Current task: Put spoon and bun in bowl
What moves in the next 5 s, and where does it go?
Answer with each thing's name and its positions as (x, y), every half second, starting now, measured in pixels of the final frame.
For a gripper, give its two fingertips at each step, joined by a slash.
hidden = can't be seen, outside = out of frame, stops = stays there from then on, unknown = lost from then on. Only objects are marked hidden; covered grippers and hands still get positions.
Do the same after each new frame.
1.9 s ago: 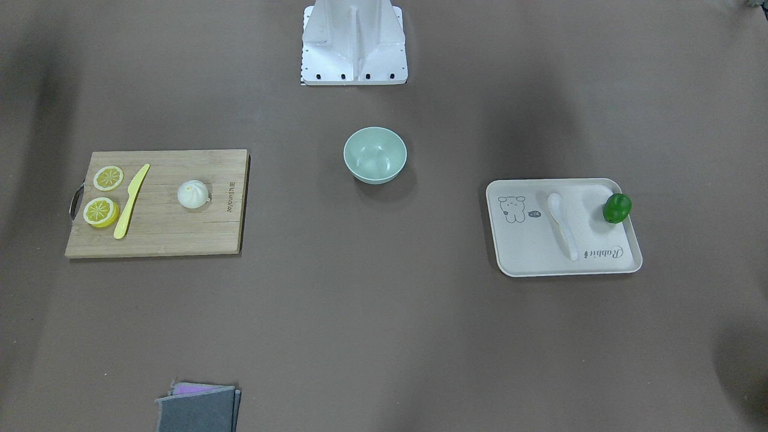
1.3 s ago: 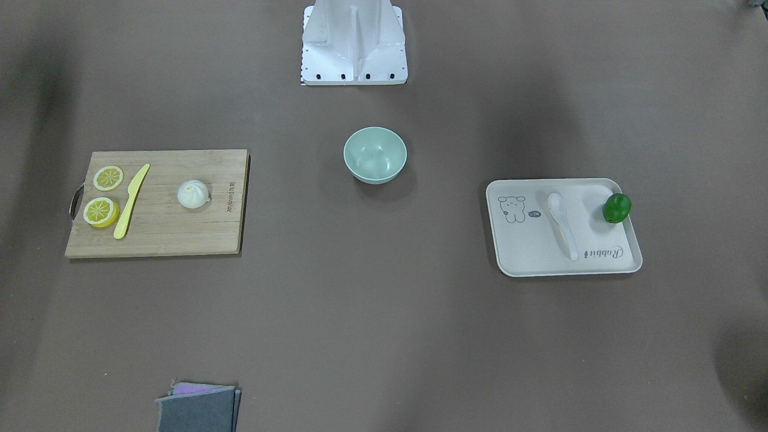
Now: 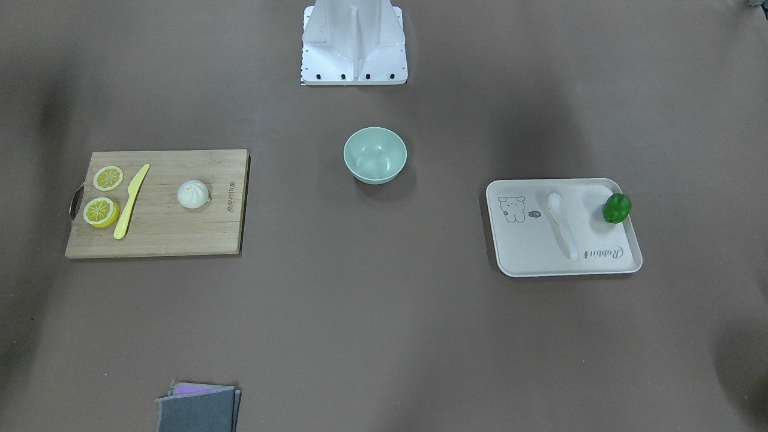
white spoon: (562, 224) (562, 224) (562, 224) (562, 224) (562, 225) (562, 225) (553, 224) (510, 212) (440, 189) (418, 183) (397, 177)
robot's left gripper: outside (738, 187)/(691, 176) (663, 208)/(623, 205) (603, 230)/(570, 229) (580, 233)/(557, 233) (573, 233)/(554, 233) (561, 231)/(554, 231) (514, 220)/(508, 220) (435, 195)/(429, 195) (389, 173)/(383, 173) (381, 163)/(374, 163)
robot's right gripper: outside (42, 160)/outside (116, 175)/(68, 175) (132, 176)/(85, 176) stops

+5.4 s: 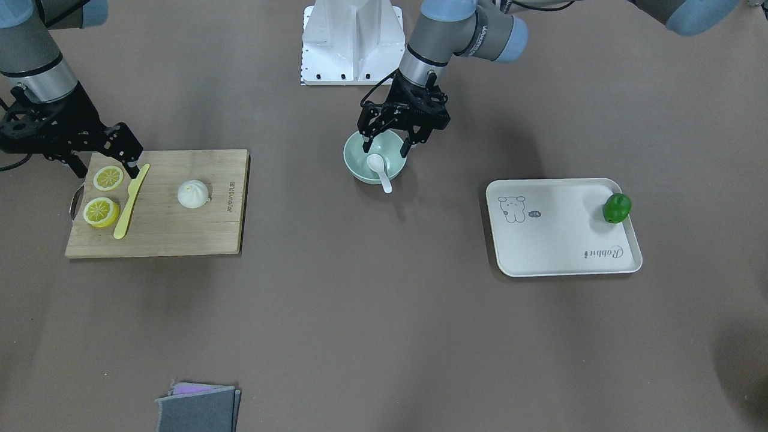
white bun: (193, 193) (193, 193) (193, 193) (194, 193) (195, 194) (236, 188) (282, 173) (327, 156) (362, 142) (362, 146) (362, 149)
robot's left gripper: (398, 158)/(368, 154) (489, 173)/(447, 165) (583, 190)/(538, 181) (594, 191)/(549, 182) (595, 192)/(549, 183) (594, 192)/(548, 183) (591, 193)/(546, 184) (589, 196)/(544, 187) (587, 198)/(542, 190) (586, 199)/(541, 190) (582, 207)/(536, 198)
robot's right gripper: (136, 176)/(88, 176) (165, 176)/(119, 175) (197, 180)/(155, 179) (207, 188)/(172, 187) (204, 191)/(187, 191) (234, 187)/(226, 186) (310, 155)/(304, 155) (363, 129)/(358, 129) (385, 122)/(359, 123) (388, 126)/(343, 128) (345, 153)/(295, 155)

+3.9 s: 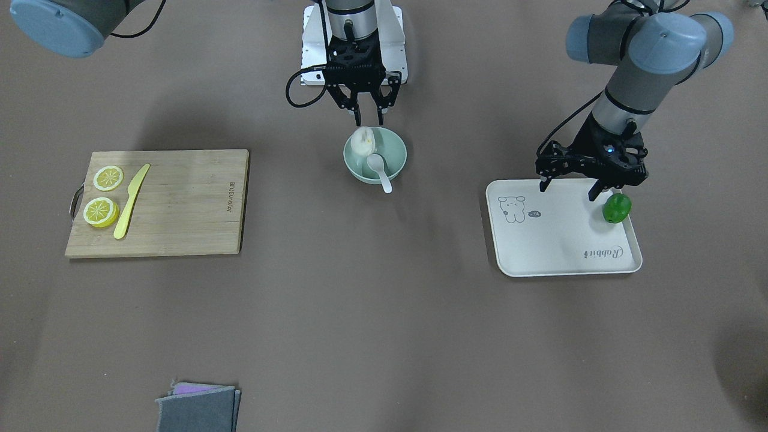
robot's left gripper: (587, 198)/(543, 189) (587, 198)/(542, 190) (583, 205)/(538, 196) (594, 213)/(549, 205) (643, 196)/(599, 186) (767, 173)/(716, 164) outside outside outside outside outside
robot's right gripper: (379, 124)/(362, 125) (391, 122)/(347, 125) (360, 146)/(312, 148) (242, 182)/(188, 187) (50, 200)/outside outside outside outside outside outside outside

